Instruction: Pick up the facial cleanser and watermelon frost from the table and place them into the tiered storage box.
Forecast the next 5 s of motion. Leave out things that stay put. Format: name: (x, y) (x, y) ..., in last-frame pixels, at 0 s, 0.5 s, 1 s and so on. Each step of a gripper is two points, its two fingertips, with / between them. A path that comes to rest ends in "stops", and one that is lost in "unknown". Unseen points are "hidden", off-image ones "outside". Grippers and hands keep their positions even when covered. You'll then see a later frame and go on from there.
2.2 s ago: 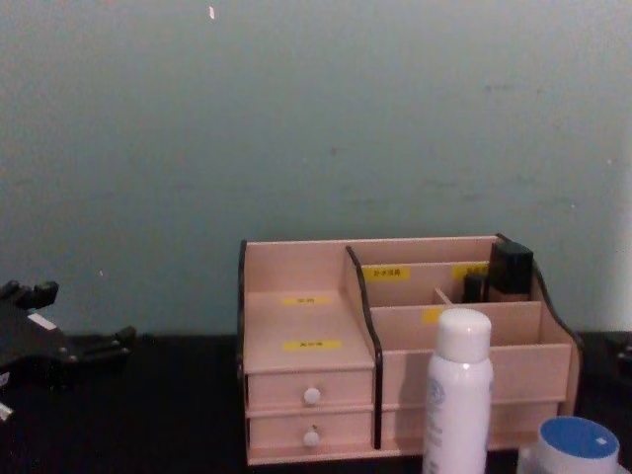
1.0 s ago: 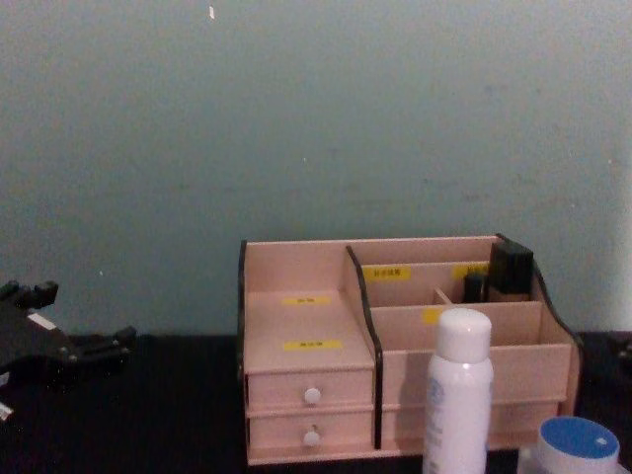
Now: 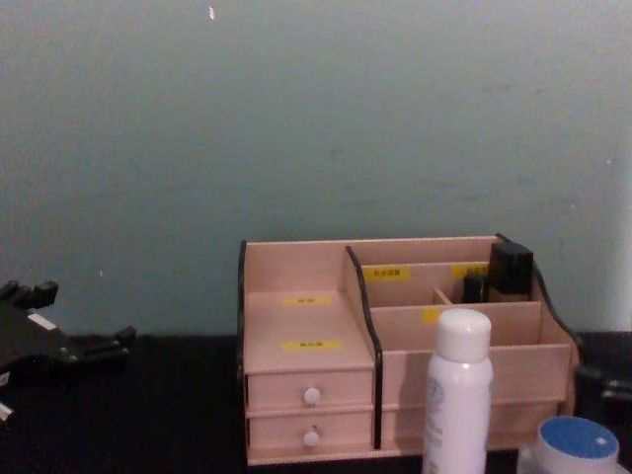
white spray bottle: (458, 407) (458, 407) (458, 407) (458, 407) (458, 407) (458, 407) (458, 407) (458, 407) (458, 407) (461, 402) (469, 368)
robot's right gripper: (581, 377)/outside (505, 410)/(556, 348) (465, 424)/(516, 367) (447, 419)/(499, 367) (437, 410)/(489, 365) (426, 413)/(479, 371) (424, 415)/(477, 373) (428, 410)/(473, 375) (435, 404)/(466, 380) (435, 403)/(466, 378) (451, 357)/(480, 340)

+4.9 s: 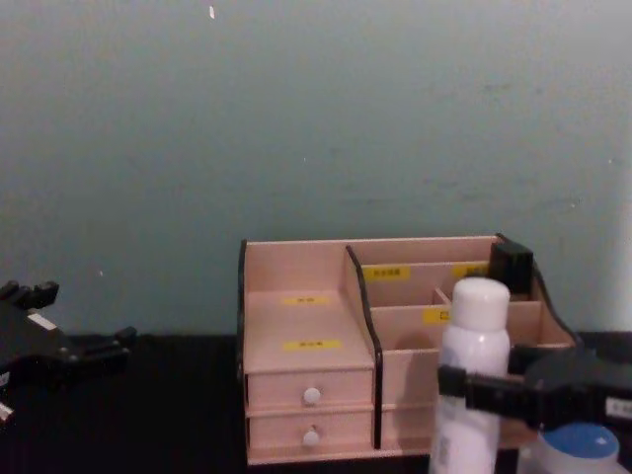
white spray bottle: (471, 382) (460, 310) (448, 238) (438, 215) (432, 214) (427, 229) (423, 250) (422, 270) (423, 274) (418, 277) (418, 277)
robot's right gripper: (449, 374)/(478, 354) (450, 258)/(480, 250) (427, 224)/(459, 219) (416, 199)/(448, 193) (409, 205)/(443, 197) (408, 212)/(442, 205) (402, 239)/(435, 230) (401, 261)/(434, 252) (402, 266)/(434, 257) (396, 267)/(441, 255) (391, 269)/(447, 254)

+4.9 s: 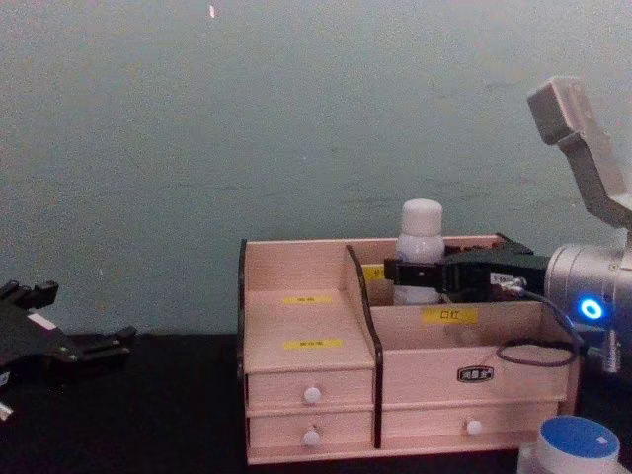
robot's right gripper: (391, 269)/(447, 254) (400, 248)/(456, 233) (436, 213)/(494, 198) (538, 275)/(592, 248) (593, 395)/outside (582, 454)/(629, 415) (571, 463)/(619, 425) (563, 462)/(610, 424) (556, 464)/(603, 426) (551, 468)/(599, 429) (552, 469)/(599, 429)

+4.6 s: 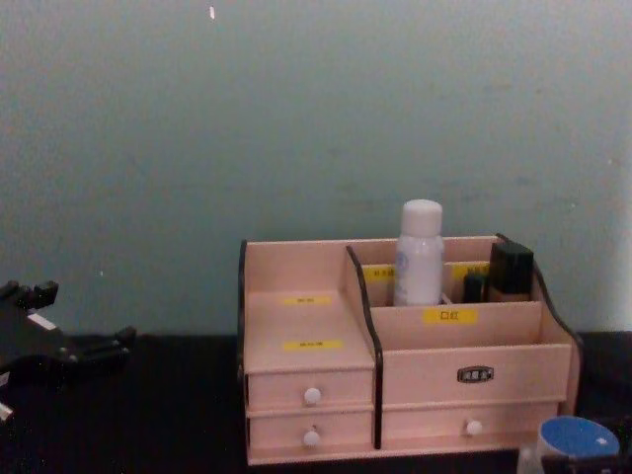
frosted jar with blue lid: (573, 471) (572, 471) (571, 471) (570, 471) (564, 468) (531, 439) (471, 373) (406, 321) (351, 290) (325, 292) (316, 300)
robot's right gripper: (551, 469)/(599, 429) (552, 469)/(599, 429) (557, 462)/(591, 433) (557, 462)/(591, 434) (557, 466)/(589, 437) (524, 433)/(551, 402) (460, 355)/(488, 328) (392, 294)/(422, 270) (333, 275)/(364, 253) (307, 281)/(340, 259) (300, 288)/(333, 267)

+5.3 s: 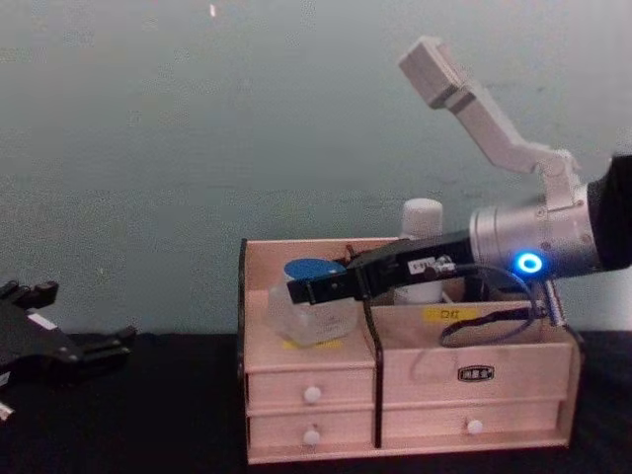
robot's right gripper: (296, 292)/(329, 272) (292, 298)/(325, 278) (292, 300)/(325, 280) (290, 304)/(331, 280) (288, 306)/(334, 278) (300, 280)/(347, 251) (422, 305)/(466, 273) (626, 293)/outside outside outside outside

